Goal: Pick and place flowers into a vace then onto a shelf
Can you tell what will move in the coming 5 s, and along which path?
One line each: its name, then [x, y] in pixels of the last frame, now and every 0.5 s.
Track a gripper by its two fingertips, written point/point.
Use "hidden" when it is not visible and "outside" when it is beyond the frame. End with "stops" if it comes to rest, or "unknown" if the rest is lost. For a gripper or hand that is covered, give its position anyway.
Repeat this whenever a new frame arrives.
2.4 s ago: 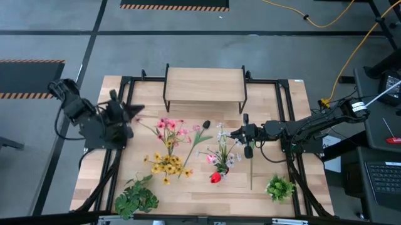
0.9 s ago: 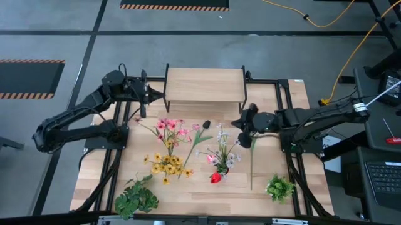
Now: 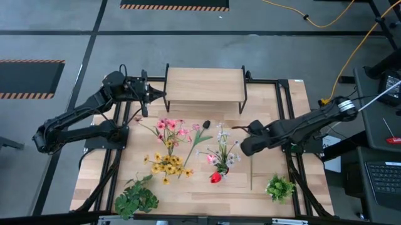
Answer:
peach tulip: [251, 154] [251, 154] [251, 154] [251, 154] [251, 154] [251, 153] [249, 150] [244, 142] [235, 125] [227, 108] [217, 104]
robot's left gripper: [166, 94]/[166, 94] [166, 94]/[166, 94] [166, 97]/[166, 97] [166, 97]/[166, 97] [166, 97]/[166, 97] [166, 97]/[166, 98] [166, 97]/[166, 97] [166, 98]/[166, 98] [166, 98]/[166, 98] [170, 94]/[171, 94] [183, 91]/[183, 94]
robot's right gripper: [255, 142]/[255, 142] [253, 144]/[255, 142] [250, 146]/[258, 142] [248, 149]/[255, 146] [249, 151]/[256, 149] [252, 149]/[256, 148] [248, 147]/[248, 147] [244, 140]/[244, 140] [238, 123]/[238, 123] [226, 110]/[226, 109] [215, 104]/[215, 104]

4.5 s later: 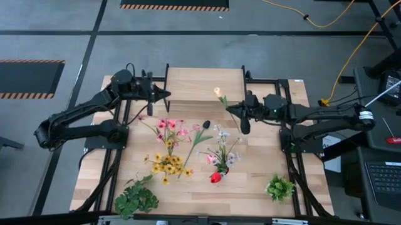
peach tulip: [227, 108] [217, 104] [208, 100] [198, 97] [191, 95] [188, 95] stops
robot's left gripper: [170, 94]/[171, 94] [183, 91]/[183, 94] [188, 94]/[187, 99] [189, 96]/[188, 101] [189, 99]/[189, 104] [189, 97]/[189, 103] [189, 98]/[189, 102] [189, 98]/[189, 101] [190, 100]/[189, 103] stops
robot's right gripper: [226, 110]/[226, 109] [215, 104]/[215, 104] [210, 102]/[210, 102] [196, 100]/[196, 100] [191, 99]/[191, 99] [187, 98]/[187, 98] stops

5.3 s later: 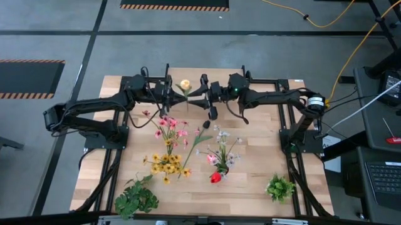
peach tulip: [185, 92] [167, 83] [148, 86] [140, 97] [138, 108] [136, 118] [138, 128] [146, 138] [154, 146] [156, 147] [160, 148]
robot's left gripper: [187, 99]/[187, 99] [170, 88]/[170, 88] [151, 93]/[151, 93] [142, 104]/[142, 104] [141, 116]/[141, 117] [139, 125]/[139, 125] [148, 134]/[148, 134] [154, 142]/[154, 142] [159, 150]/[159, 150] [163, 151]/[163, 151] [165, 151]/[165, 152]
robot's right gripper: [188, 102]/[187, 96] [195, 102]/[193, 96] [197, 104]/[197, 104] [196, 113]/[196, 113] [194, 124]/[194, 124] [194, 133]/[194, 133] stops

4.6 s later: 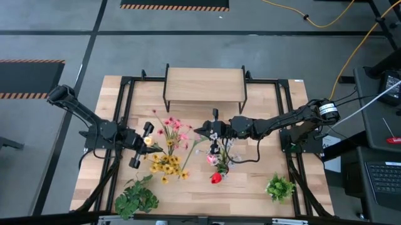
peach tulip: [156, 146] [161, 149] [166, 150] stops
robot's left gripper: [163, 150]/[163, 151] [166, 152]/[166, 152] [168, 154]/[167, 155] [169, 150]/[167, 157] [167, 148]/[165, 157] [159, 138]/[158, 146] [155, 115]/[156, 124] [149, 101]/[152, 107] [156, 105]/[156, 105] [158, 108]/[159, 108] [163, 116]/[163, 116]

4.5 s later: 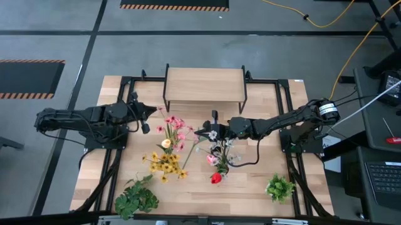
robot's left gripper: [158, 108]/[159, 108] [163, 116]/[163, 116] [169, 125]/[169, 125] [173, 127]/[173, 127] [179, 128]/[179, 128] [186, 128]/[186, 129] [189, 132]/[189, 137] [189, 132]/[189, 139] [191, 134]/[192, 141] [195, 136]/[195, 143] [195, 138]/[195, 145]

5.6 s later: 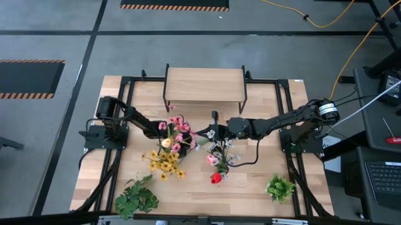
black tulip: [195, 147] [197, 145] [198, 131] [199, 118] [192, 105] [179, 93] [168, 87] [160, 90] [152, 93] [148, 106] [147, 124]
pink flower sprig: [177, 131] [176, 130] [176, 129] [175, 128] [173, 128] stops
robot's left gripper: [196, 145]/[196, 145] [203, 141]/[203, 141] [204, 132]/[204, 132] [203, 114]/[203, 114] [193, 101]/[193, 101] [179, 92]/[179, 92] [165, 83]/[165, 83] [156, 80]/[156, 80] [147, 88]/[148, 88] [150, 107]/[150, 107] [145, 128]/[145, 128]

